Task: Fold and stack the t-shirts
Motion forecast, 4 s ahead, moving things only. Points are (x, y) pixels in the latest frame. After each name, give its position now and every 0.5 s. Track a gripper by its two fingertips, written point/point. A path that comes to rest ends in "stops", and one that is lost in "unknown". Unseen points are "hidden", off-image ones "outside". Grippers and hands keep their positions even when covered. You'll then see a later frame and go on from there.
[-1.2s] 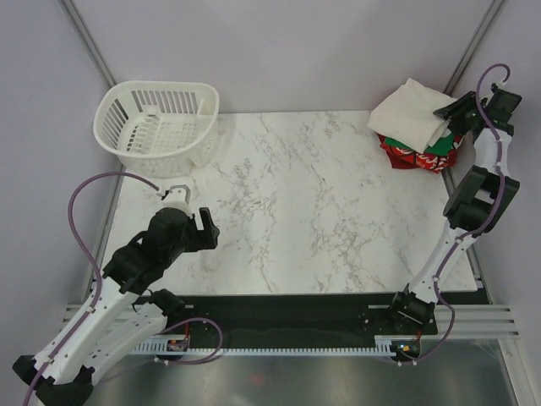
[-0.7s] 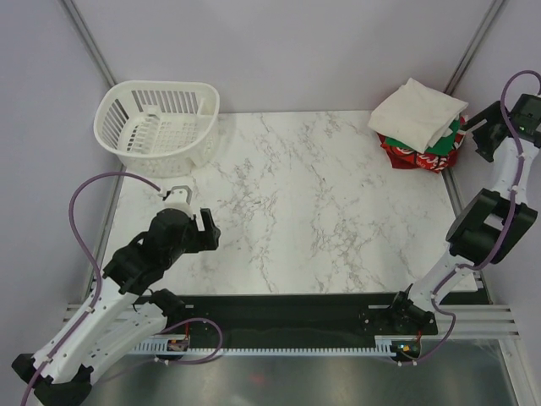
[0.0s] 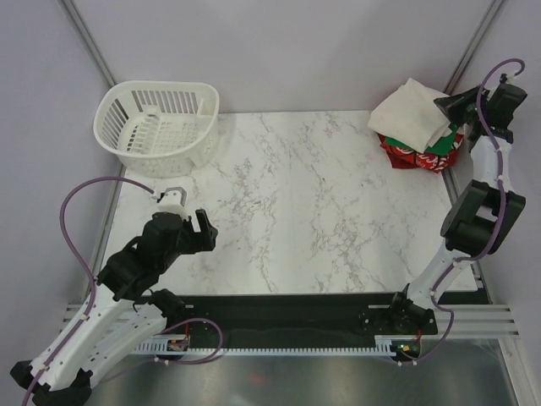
robot's left gripper: (189, 232)/(216, 230) (189, 232)/(216, 230) (189, 231)/(216, 230) (141, 171)/(177, 167) (167, 202)/(199, 201) (166, 214)/(193, 209) (178, 195)/(203, 195) stops
robot's right gripper: (438, 102)/(438, 102) (444, 133)/(444, 133) (428, 111)/(447, 125) (343, 171)/(368, 174) (346, 207)/(371, 206) (345, 215)/(368, 212) (342, 218)/(364, 216) (342, 214)/(366, 214) (381, 192)/(410, 205)

